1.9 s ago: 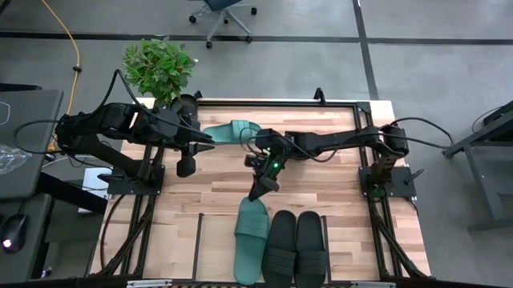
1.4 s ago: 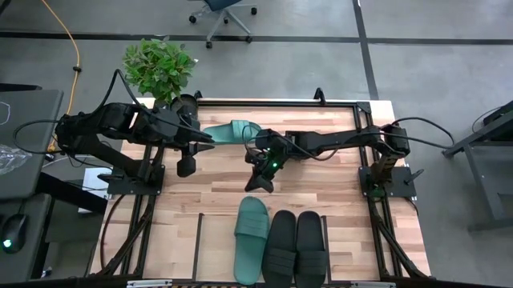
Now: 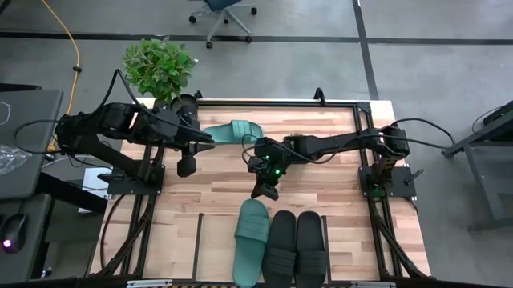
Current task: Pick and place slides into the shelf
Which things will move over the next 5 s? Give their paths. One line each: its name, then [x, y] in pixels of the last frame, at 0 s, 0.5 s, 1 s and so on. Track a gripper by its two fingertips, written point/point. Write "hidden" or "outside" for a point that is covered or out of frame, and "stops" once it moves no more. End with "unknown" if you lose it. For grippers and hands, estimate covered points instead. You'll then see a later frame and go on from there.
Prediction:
robot's left gripper: [214, 142]/[214, 146] [214, 139]/[215, 142] [230, 131]/[231, 134] [247, 129]/[248, 130] [240, 129]/[242, 130] [224, 138]/[225, 139] [216, 124]/[217, 125] [219, 119]/[220, 120] [226, 128]/[227, 129] [234, 141]/[235, 143] [237, 150]/[237, 152]
robot's right gripper: [252, 198]/[252, 197] [246, 164]/[247, 164] [260, 142]/[260, 142] [290, 129]/[290, 128] [305, 145]/[305, 144] [304, 156]/[304, 155] [303, 152]/[304, 151] [303, 148]/[303, 147] [302, 145]/[302, 144] [302, 147]/[302, 147] [289, 136]/[290, 136]

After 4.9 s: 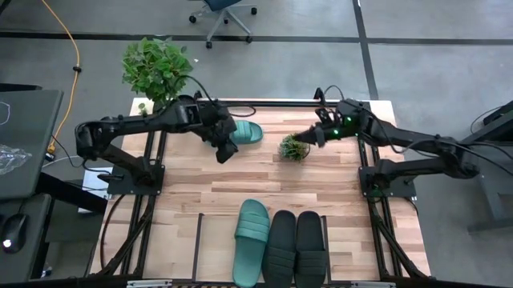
robot's left gripper: [236, 149]/[237, 151] [234, 149]/[235, 151] [225, 148]/[226, 150] stops
robot's right gripper: [293, 138]/[293, 138] [273, 124]/[274, 125] [251, 121]/[252, 122] [246, 128]/[248, 129] [243, 129]/[245, 130] [246, 131]/[250, 133] [245, 131]/[250, 134] [245, 130]/[250, 133] [241, 130]/[245, 133] [242, 137]/[247, 139] [246, 134]/[252, 136]

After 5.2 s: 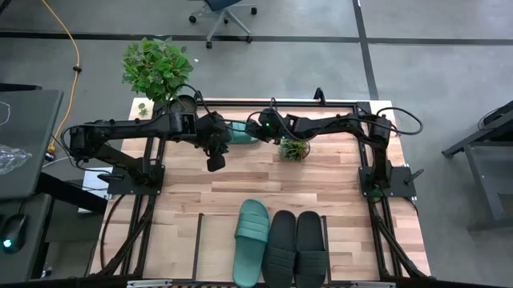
teal slide sandal: [232, 133] [232, 133] [232, 133] [232, 133] [232, 133] [233, 133] [234, 130] [236, 128] [242, 122] [254, 115] [258, 126]
robot's left gripper: [227, 148]/[227, 151] [227, 149]/[227, 152] [227, 149]/[227, 152] [226, 150]/[227, 153] [225, 150]/[226, 153] [225, 150]/[226, 153] [225, 150]/[226, 153] [225, 150]/[226, 153] [226, 151]/[226, 154] [227, 148]/[227, 151] [212, 148]/[212, 151]
robot's right gripper: [246, 133]/[252, 135] [247, 132]/[252, 135] [245, 135]/[251, 137] [247, 133]/[252, 136] [242, 134]/[247, 137] [242, 136]/[245, 137] [242, 134]/[242, 134] [245, 125]/[245, 125] [252, 123]/[252, 123] [267, 114]/[267, 114] [272, 123]/[272, 123]

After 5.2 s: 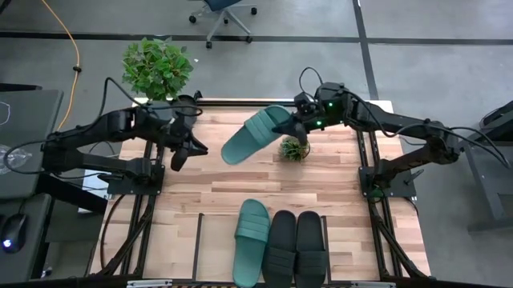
teal slide sandal: [256, 134] [256, 154] [252, 167] [253, 178] [257, 194] [260, 206] [258, 208] [257, 209] [258, 211] [259, 211] [262, 205]
robot's left gripper: [207, 150]/[207, 153] [207, 155]/[207, 158] [214, 155]/[214, 158] [228, 154]/[228, 159] [243, 151]/[242, 158] [253, 156]/[251, 161] [254, 159]/[253, 164] [259, 165]/[257, 170] [259, 171]/[258, 176] stops
robot's right gripper: [273, 129]/[273, 129] [276, 141]/[276, 141] [271, 152]/[271, 152] [272, 162]/[272, 162] [278, 177]/[278, 177] [277, 188]/[277, 188] [275, 188]/[275, 188] [272, 190]/[272, 190] [273, 191]/[273, 191] [273, 191]/[273, 191] [272, 187]/[269, 185]

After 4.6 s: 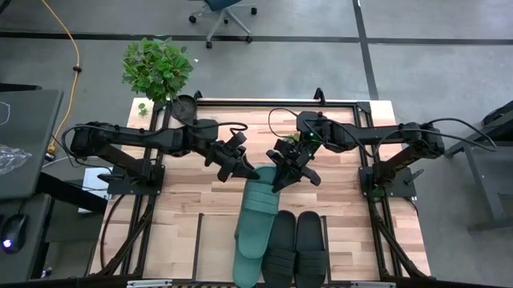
teal slide sandal: [259, 211] [263, 204] [265, 199] [266, 196] [259, 195] [245, 197] [235, 200] [231, 203] [228, 207] [224, 217] [223, 228]
robot's left gripper: [260, 174]/[260, 176] [259, 175]/[259, 176] [261, 170]/[261, 170] [261, 168]/[260, 169] [258, 165]/[258, 165] [253, 166]/[253, 167] [222, 168]/[222, 168] [218, 172]/[218, 173] [225, 176]/[225, 177] [223, 184]/[223, 185] [219, 195]/[219, 195]
robot's right gripper: [272, 190]/[272, 190] [271, 183]/[268, 180] [272, 174]/[268, 171] [270, 173]/[267, 170] [269, 158]/[267, 154] [281, 141]/[278, 138] [289, 136]/[287, 132] stops

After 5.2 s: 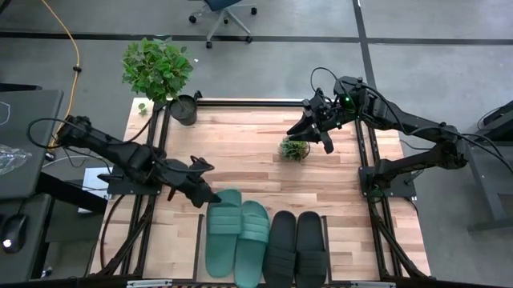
teal slide sandal: [224, 232] [221, 239] [220, 243] stops
robot's left gripper: [219, 200]/[220, 201] [218, 208]/[219, 208] [218, 209]/[218, 210] [219, 211]/[219, 212] [217, 216]/[220, 218] [215, 215]/[218, 219] [215, 211]/[220, 219] [215, 211]/[220, 219] [217, 205]/[221, 215] [214, 191]/[219, 201] [205, 174]/[211, 188]
robot's right gripper: [289, 138]/[287, 134] [289, 138]/[287, 134] [288, 137]/[287, 133] [288, 133]/[287, 129] [288, 131]/[287, 127] [288, 131]/[287, 127] [288, 131]/[287, 127] [288, 131]/[286, 126] [288, 131]/[286, 126] [287, 129]/[286, 125] [277, 138]/[277, 135]

